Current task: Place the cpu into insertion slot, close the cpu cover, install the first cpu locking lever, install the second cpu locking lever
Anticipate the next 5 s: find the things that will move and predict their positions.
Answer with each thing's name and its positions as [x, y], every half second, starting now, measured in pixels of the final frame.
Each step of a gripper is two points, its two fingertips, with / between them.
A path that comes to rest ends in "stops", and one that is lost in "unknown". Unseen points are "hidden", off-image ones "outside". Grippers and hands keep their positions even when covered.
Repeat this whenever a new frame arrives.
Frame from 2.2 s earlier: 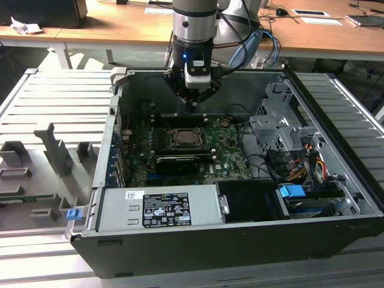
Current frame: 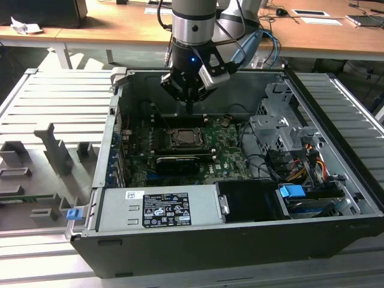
gripper: [189, 115]/[188, 115] [188, 115]/[188, 115] [188, 116]/[188, 116] [186, 116]/[185, 116] [182, 116]/[182, 116] [182, 116]/[182, 116] [177, 116]/[177, 116] [176, 118]/[175, 118] [174, 118]/[173, 118] [168, 119]/[168, 119] [161, 120]/[161, 120]

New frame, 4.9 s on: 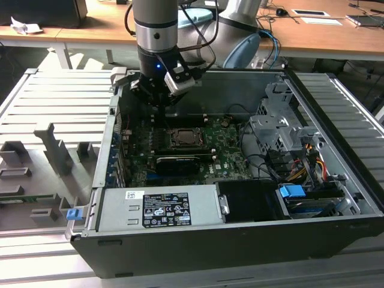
metal cpu locking lever: [166, 123] [166, 123] [166, 123] [166, 123] [166, 123] [166, 123] [167, 122] [168, 121] [174, 122] [181, 124] [182, 124]
gripper: [163, 120]/[163, 120] [155, 122]/[155, 122] [153, 121]/[153, 121] [153, 119]/[153, 119] [155, 118]/[154, 118] [157, 118]/[157, 118] [159, 118]/[159, 118] [162, 118]/[162, 118] [174, 119]/[173, 119] [180, 119]/[180, 119] [180, 119]/[180, 119]

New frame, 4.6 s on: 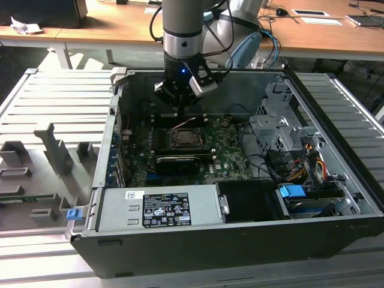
gripper: [180, 119]/[180, 119] [180, 119]/[180, 119] [180, 120]/[180, 120] [181, 121]/[181, 121] [183, 121]/[182, 121] [185, 122]/[184, 122] [186, 123]/[186, 123] stops

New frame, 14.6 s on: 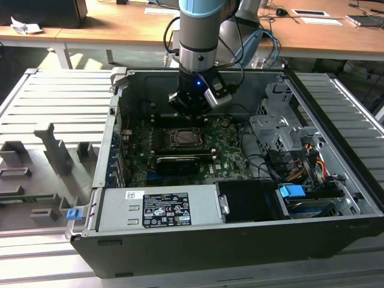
metal cpu locking lever: [200, 137] [200, 137] [200, 137] [200, 137] [199, 138] [195, 139] [191, 139] [187, 140] stops
gripper: [192, 127]/[192, 127] [192, 126]/[192, 126] [193, 126]/[192, 126] [193, 127]/[193, 127] [193, 128]/[193, 128] [193, 124]/[193, 124] [194, 125]/[193, 125] [194, 128]/[194, 128] [194, 131]/[194, 131] [195, 135]/[195, 135] [195, 140]/[195, 140]

